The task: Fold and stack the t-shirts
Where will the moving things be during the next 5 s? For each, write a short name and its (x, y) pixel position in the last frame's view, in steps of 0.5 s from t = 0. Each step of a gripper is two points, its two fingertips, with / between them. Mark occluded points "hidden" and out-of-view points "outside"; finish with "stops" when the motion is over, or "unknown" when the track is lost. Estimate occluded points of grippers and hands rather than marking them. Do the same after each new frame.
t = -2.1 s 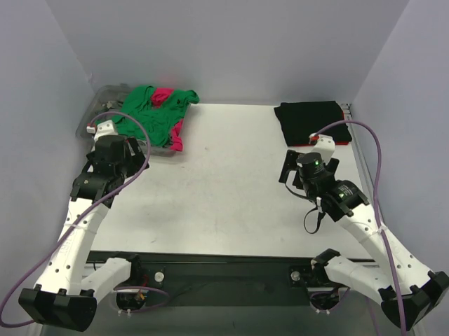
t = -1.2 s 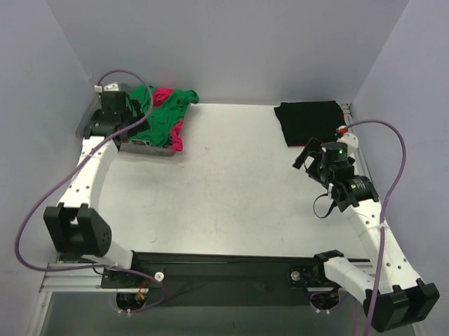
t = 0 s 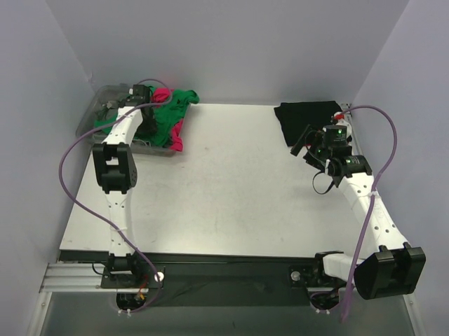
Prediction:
green t-shirt: (153, 116) (154, 115) (153, 104) (151, 88) (214, 148) (233, 185) (234, 186) (234, 186) (234, 186) (231, 184) (229, 182)
robot's left gripper: (140, 137)/(151, 135) (146, 132)/(146, 132) (121, 72)/(121, 72) (131, 16)/(131, 16) (214, 76)/(228, 77) (200, 183)/(215, 183) (201, 211)/(216, 213) (204, 217)/(217, 219) (213, 214)/(216, 215) (196, 206)/(196, 206) (184, 196)/(184, 196)
robot's right gripper: (293, 149)/(317, 162) (293, 149)/(316, 162) (293, 142)/(316, 155) (293, 138)/(317, 151) (297, 144)/(321, 157) (271, 169)/(297, 172) (261, 167)/(285, 171) (267, 164)/(290, 171) (266, 163)/(289, 171) (261, 165)/(282, 171) (253, 168)/(272, 171)

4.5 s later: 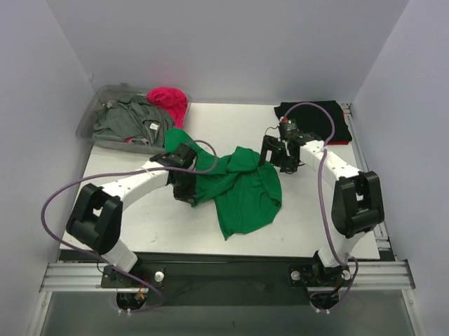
green t-shirt: (231, 183) (229, 182) (231, 171) (235, 149) (221, 168) (221, 168) (221, 168) (221, 168) (222, 167) (234, 156) (251, 137)
robot's left gripper: (194, 204)/(194, 204) (183, 196)/(183, 196) (161, 148)/(161, 148) (147, 164)/(147, 164) (159, 195)/(159, 195) (159, 192)/(159, 192) (159, 194)/(159, 194) (158, 194)/(158, 194) (158, 194)/(158, 194) (152, 164)/(152, 164) (130, 102)/(130, 102)
robot's right gripper: (259, 166)/(281, 171) (255, 169)/(271, 172) (284, 136)/(286, 137) (288, 147)/(303, 151) (257, 166)/(277, 166) (245, 164)/(260, 163) (241, 172)/(253, 169) (245, 169)/(251, 168) (251, 166)/(253, 166) (289, 126)/(291, 127) (341, 86)/(344, 86)

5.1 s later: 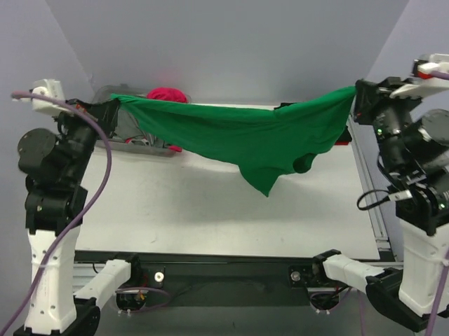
green t-shirt: (253, 133) (243, 164) (258, 132) (273, 106) (269, 150) (242, 193) (237, 200) (237, 200) (238, 199) (239, 191) (240, 188)
robot's left gripper: (117, 98)/(117, 98) (151, 86)/(151, 86) (161, 90)/(161, 90) (132, 94)/(132, 94) (138, 110)/(138, 110) (156, 147)/(168, 139) (152, 171)/(171, 162) (168, 207)/(186, 197) (169, 204)/(185, 192) (170, 188)/(186, 177) (167, 185)/(186, 177)
robot's right gripper: (359, 79)/(363, 79) (357, 64)/(361, 64) (345, 53)/(348, 53) (402, 28)/(406, 28) (379, 23)/(383, 24) (272, 91)/(293, 94) (265, 130)/(290, 133) (261, 171)/(285, 176) (259, 179)/(282, 185) (253, 163)/(275, 170) (254, 155)/(276, 161)

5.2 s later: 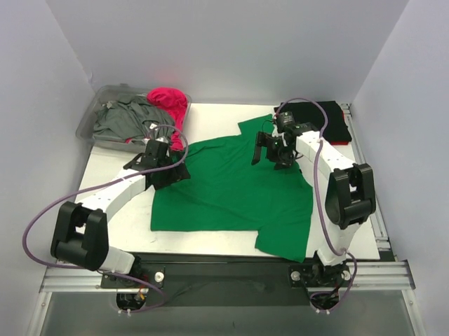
green t-shirt: (240, 188) (240, 187) (240, 181) stops
robot's left gripper: (170, 184)/(189, 176) (171, 199)/(189, 191) (172, 187)/(190, 179) (151, 200)/(171, 190) (142, 227)/(157, 217) (146, 220)/(157, 210) (155, 208)/(156, 207) (158, 211)/(158, 211) (150, 213)/(150, 213) stops
robot's right gripper: (252, 164)/(275, 169) (250, 183)/(272, 187) (251, 172)/(273, 178) (249, 162)/(270, 167) (249, 158)/(271, 163) (253, 165)/(275, 170) (255, 174)/(278, 178) (270, 208)/(294, 213) (282, 228)/(302, 234) (289, 238)/(303, 244) (296, 242)/(302, 245)

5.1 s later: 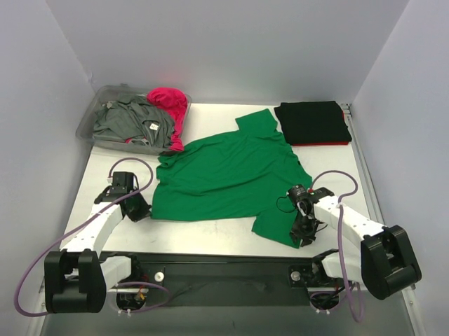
green t-shirt: (239, 178) (236, 181) (234, 184) (233, 187) (234, 187) (233, 179) (234, 174) stops
robot's left gripper: (150, 214)/(150, 214) (152, 213)/(152, 213) (152, 210)/(152, 210) (150, 222)/(150, 222) (155, 222)/(155, 222) (155, 202)/(155, 202) (151, 187)/(151, 187) (147, 184)/(154, 177) (148, 190)/(163, 180) (142, 214)/(159, 204) (147, 216)/(156, 211)
robot's right gripper: (296, 243)/(302, 245) (295, 242)/(297, 243) (294, 233)/(297, 234) (302, 243)/(305, 243) (307, 217)/(310, 218) (296, 178)/(299, 179) (298, 157)/(300, 158) (284, 150)/(301, 155) (301, 175)/(322, 184) (301, 190)/(321, 199) (300, 194)/(319, 202)

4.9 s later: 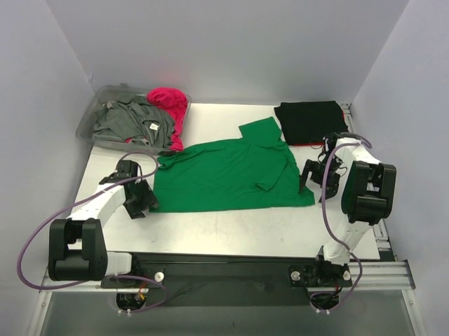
green t-shirt: (234, 174) (234, 174) (236, 180) (236, 186) (235, 188) stops
robot's left gripper: (144, 215)/(157, 208) (154, 213)/(154, 213) (152, 214)/(152, 214) (140, 219)/(151, 209) (153, 218)/(169, 208) (177, 205)/(193, 198) (176, 212)/(192, 205) (174, 215)/(189, 208) stops
robot's right gripper: (300, 193)/(320, 202) (305, 200)/(314, 204) (315, 211)/(318, 212) (315, 214)/(338, 221) (269, 203)/(291, 203) (258, 208)/(275, 208) (253, 204)/(270, 204) (243, 185)/(260, 186) (256, 206)/(273, 208) (251, 204)/(268, 205) (239, 186)/(255, 188)

